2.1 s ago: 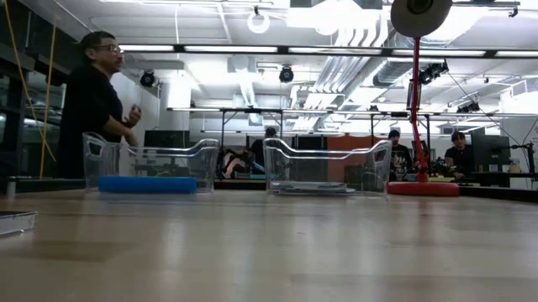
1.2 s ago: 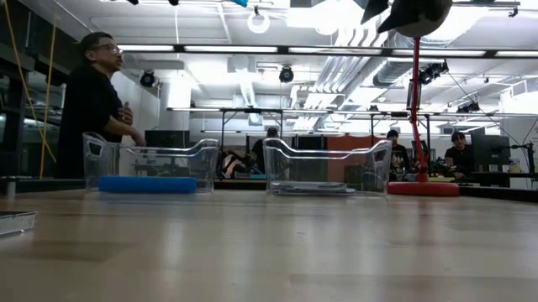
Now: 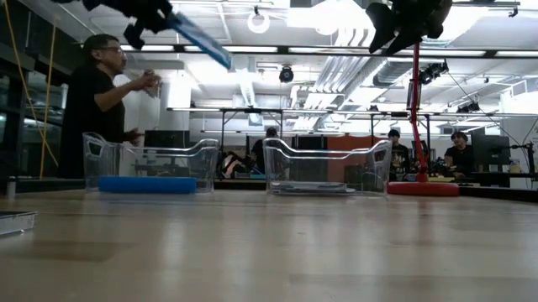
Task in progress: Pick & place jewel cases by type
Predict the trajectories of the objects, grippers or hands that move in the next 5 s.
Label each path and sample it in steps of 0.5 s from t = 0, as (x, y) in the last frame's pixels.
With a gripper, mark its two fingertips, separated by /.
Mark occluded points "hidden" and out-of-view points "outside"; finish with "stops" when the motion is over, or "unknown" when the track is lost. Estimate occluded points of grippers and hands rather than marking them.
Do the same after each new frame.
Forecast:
blue Blu-ray case: (199, 40) (177, 69) (155, 98) (147, 118) (152, 130) (161, 135) (168, 143) (167, 153) (161, 164) (155, 175) (155, 175)
blue Blu-ray case: (147, 181) (147, 181) (147, 181) (147, 181) (147, 181) (146, 181) (154, 173) (154, 170) (146, 176) (137, 181) (137, 181)
robot's left gripper: (181, 8)/(181, 7) (158, 47)/(159, 46) (133, 69)/(135, 68) (131, 85)/(133, 84) (136, 101)/(138, 100) (145, 104)/(146, 103) (155, 111)/(157, 110) (142, 126)/(151, 123) (141, 114)/(151, 110) (134, 114)/(144, 110) (136, 91)/(145, 86)

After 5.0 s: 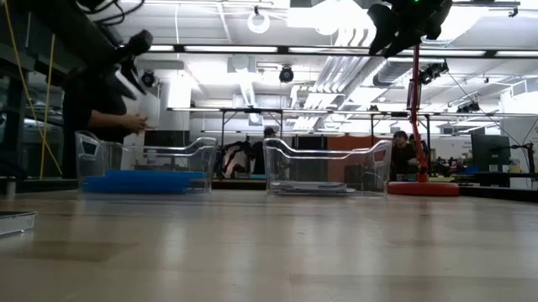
clear CD jewel case: (12, 222) (12, 222) (12, 222) (12, 222) (12, 222) (12, 222) (12, 222) (12, 222) (12, 222) (19, 223) (68, 224)
robot's left gripper: (136, 91)/(145, 86) (150, 48)/(155, 41) outside outside outside outside outside outside outside outside outside
robot's right gripper: (370, 55)/(384, 56) (361, 50)/(373, 55) (357, 46)/(369, 54) (363, 54)/(375, 64) (364, 61)/(377, 69) (362, 69)/(372, 75) (362, 69)/(371, 74) (362, 69)/(369, 74) (361, 66)/(368, 73) (361, 64)/(367, 73) (361, 60)/(365, 71)

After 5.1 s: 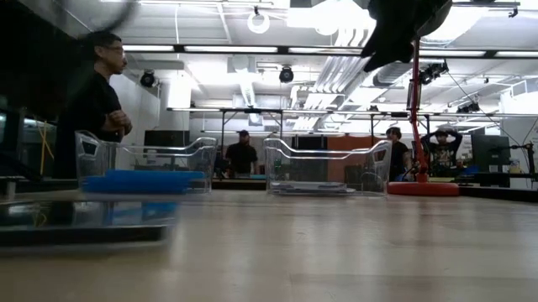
clear CD jewel case: (80, 224) (195, 207) (243, 199) (250, 198) stops
robot's left gripper: outside (129, 216)/(129, 216) (270, 180)/(270, 180) (244, 128)/(244, 128) (172, 93)/(172, 93) (207, 95)/(207, 95) (213, 100)/(213, 100) (194, 117)/(194, 117) (185, 144)/(189, 139) (189, 153)/(204, 132) (196, 181)/(215, 162)
robot's right gripper: (361, 59)/(364, 70) (360, 51)/(362, 65) (355, 60)/(359, 72) (357, 69)/(365, 80) (359, 75)/(370, 83) (360, 95)/(369, 101) (359, 112)/(365, 121) (382, 126)/(392, 138) (342, 134)/(362, 154) (340, 146)/(361, 166) (321, 163)/(342, 184)

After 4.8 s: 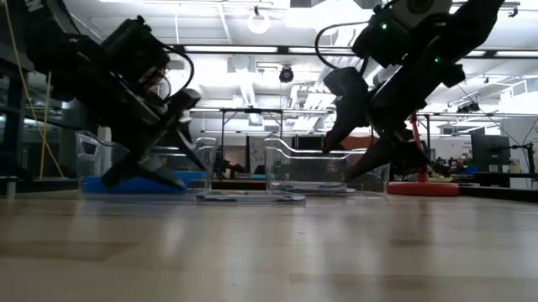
clear CD jewel case: (250, 198) (256, 198) (257, 198) (257, 198) (257, 198) (254, 197) (246, 195) (240, 189) (237, 181) (236, 171) (235, 162)
robot's left gripper: (187, 176)/(205, 157) (209, 187)/(229, 169) (207, 191)/(227, 173) (205, 193)/(225, 176) (205, 193)/(225, 176) (204, 194)/(224, 177) (204, 194)/(224, 177) (205, 193)/(224, 177) (206, 192)/(226, 175) (211, 188)/(230, 170) (214, 186)/(233, 167)
robot's right gripper: (324, 155)/(345, 176) (314, 168)/(335, 191) (312, 173)/(333, 196) (308, 182)/(329, 204) (289, 187)/(311, 210) (283, 180)/(304, 205) (275, 166)/(294, 194) (269, 153)/(286, 183) (262, 131)/(275, 165) (256, 114)/(266, 150) (250, 102)/(259, 137)

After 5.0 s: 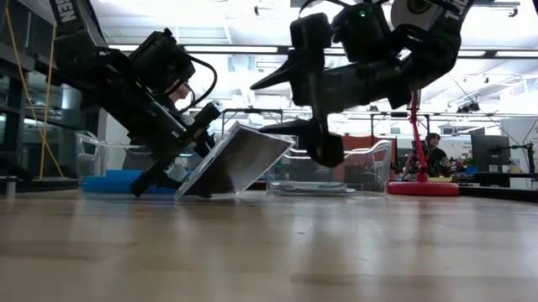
clear CD jewel case: (235, 162) (237, 160) (240, 158) (243, 160) (245, 163) (245, 175) (246, 187) (247, 200) stops
robot's left gripper: (214, 186)/(233, 167) (216, 184)/(235, 165) (235, 166)/(252, 144) (244, 158)/(260, 136) (246, 156)/(262, 133) (261, 134)/(273, 106) (261, 135)/(271, 110) (220, 178)/(230, 163) (235, 136)/(234, 135) (217, 151)/(218, 146) (220, 154)/(220, 147)
robot's right gripper: (250, 102)/(259, 137) (244, 115)/(258, 148) (233, 99)/(244, 131) (232, 101)/(244, 132) (232, 98)/(243, 129) (226, 79)/(235, 112) (248, 92)/(261, 122) (310, 153)/(328, 167) (349, 189)/(369, 200) (347, 186)/(371, 200) (344, 185)/(368, 199)

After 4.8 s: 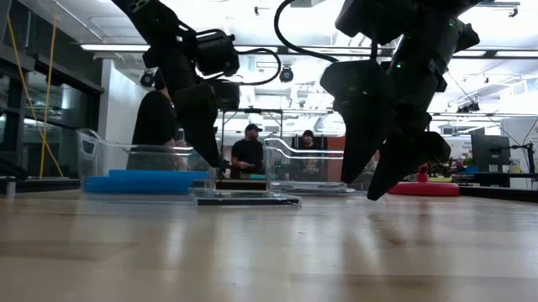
clear CD jewel case: (247, 200) (247, 200) (247, 200) (247, 200) (249, 200) (254, 200) (267, 203) (274, 205) (277, 204) stops
robot's left gripper: (217, 154)/(217, 148) (244, 132)/(239, 127) (228, 142)/(227, 133) (209, 170)/(212, 163) (206, 173)/(208, 169) (205, 185)/(206, 177) (193, 180)/(189, 161) (216, 171)/(210, 146) (216, 174)/(218, 158) (206, 166)/(207, 160) (215, 170)/(216, 166)
robot's right gripper: (344, 185)/(368, 199) (347, 187)/(371, 200) (346, 187)/(370, 200) (349, 187)/(373, 200) (356, 189)/(380, 202) (358, 189)/(382, 203) (369, 190)/(400, 206) (348, 167)/(385, 192) (383, 174)/(418, 198) (388, 172)/(428, 199) (387, 171)/(429, 200)

